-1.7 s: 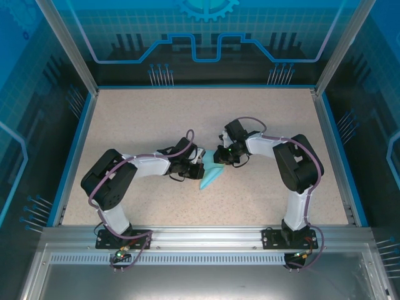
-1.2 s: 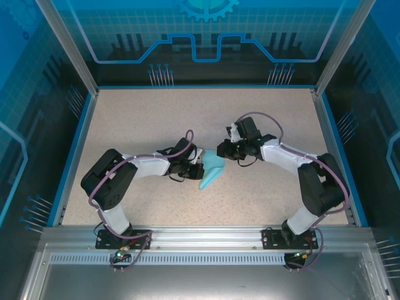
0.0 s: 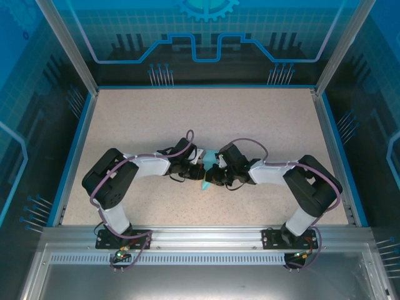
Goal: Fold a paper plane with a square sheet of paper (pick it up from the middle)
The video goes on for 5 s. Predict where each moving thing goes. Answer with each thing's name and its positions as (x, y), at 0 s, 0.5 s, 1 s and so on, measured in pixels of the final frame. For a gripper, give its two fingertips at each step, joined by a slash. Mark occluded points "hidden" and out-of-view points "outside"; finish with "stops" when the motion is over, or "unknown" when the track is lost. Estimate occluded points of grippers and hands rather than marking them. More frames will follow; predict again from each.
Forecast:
robot's right gripper: (206, 180)/(207, 180) (207, 182)/(208, 183) (208, 180)/(209, 181) (217, 157)/(218, 157) (217, 161)/(219, 162) (217, 161)/(219, 162) (217, 161)/(219, 162) (217, 161)/(219, 162) (216, 160)/(219, 161) (214, 177)/(215, 177) (204, 184)/(205, 185)

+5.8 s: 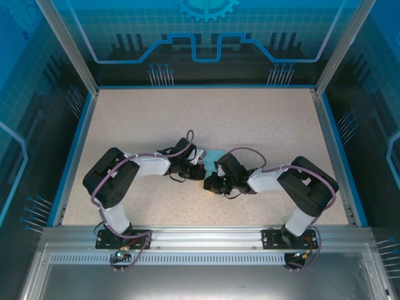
robot's right gripper: (204, 187)/(205, 188) (203, 184)/(204, 184) (220, 166)/(222, 167) (217, 160)/(218, 160) (217, 161)/(219, 161) (217, 161)/(219, 161) (217, 161)/(218, 161) (220, 157)/(221, 157) (203, 187)/(205, 187) (203, 189)/(204, 189) (210, 176)/(211, 176)

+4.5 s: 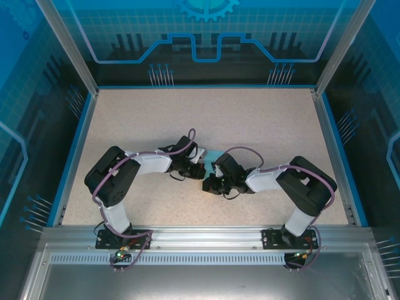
robot's left gripper: (204, 176)/(204, 176) (204, 176)/(204, 176) (204, 176)/(204, 176) (204, 176)/(204, 176) (204, 176)/(204, 176) (204, 176)/(204, 176) (204, 176)/(204, 176) (204, 176)/(204, 176) (202, 175)/(206, 176) (205, 168)/(208, 168) (208, 175)/(210, 175)
robot's right gripper: (203, 189)/(204, 189) (210, 176)/(211, 176) (211, 181)/(213, 181) (213, 177)/(214, 178) (213, 175)/(214, 176) (216, 167)/(217, 167) (219, 171)/(220, 172) (221, 168)/(223, 169) (222, 164)/(226, 166) (225, 171)/(231, 174) (221, 171)/(227, 174)

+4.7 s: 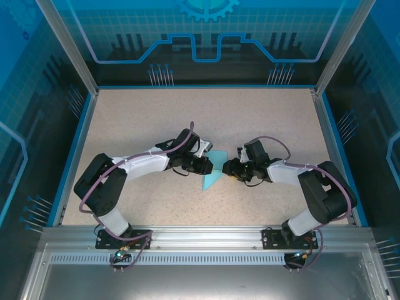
robot's left gripper: (210, 170)/(212, 171) (207, 176)/(208, 176) (207, 176)/(208, 176) (205, 177)/(208, 178) (209, 181)/(217, 185) (205, 181)/(213, 185) (205, 181)/(211, 184) (206, 182)/(208, 183) (203, 183)/(203, 183) stops
robot's right gripper: (223, 171)/(228, 174) (220, 172)/(226, 175) (217, 169)/(223, 172) (217, 171)/(219, 172) (216, 170)/(218, 171) (216, 170)/(218, 172) (215, 168)/(217, 169) (214, 168)/(216, 169) (216, 164)/(222, 167) (226, 161)/(235, 165) (226, 165)/(235, 169)

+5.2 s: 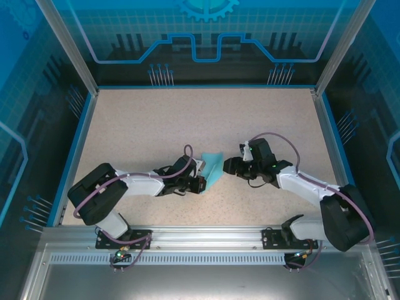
robot's left gripper: (205, 185)/(205, 185) (200, 187)/(200, 187) (198, 186)/(198, 186) (197, 186)/(197, 186) (196, 185)/(196, 185) (194, 185)/(197, 184) (194, 186)/(198, 186) (194, 186)/(195, 187) stops
robot's right gripper: (223, 168)/(231, 170) (214, 171)/(221, 173) (207, 171)/(210, 172) (200, 170)/(203, 171) (199, 171)/(202, 172) (200, 172)/(202, 173) (200, 172)/(202, 173) (200, 172)/(202, 173) (201, 166)/(204, 168) (200, 168)/(202, 169) (196, 166)/(198, 167)

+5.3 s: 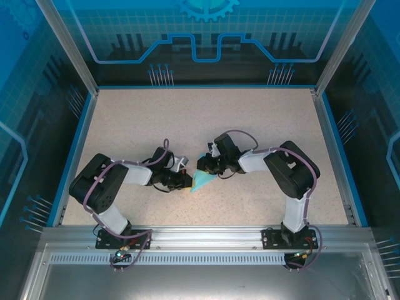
robot's left gripper: (194, 186)/(194, 185) (193, 184)/(193, 184) (193, 184)/(193, 184) (193, 184)/(193, 184) (189, 184)/(192, 182) (190, 186)/(192, 186) (189, 187)/(191, 187) (192, 176)/(194, 176) (197, 179)/(199, 178) (194, 186)/(196, 185) (191, 191)/(192, 191)

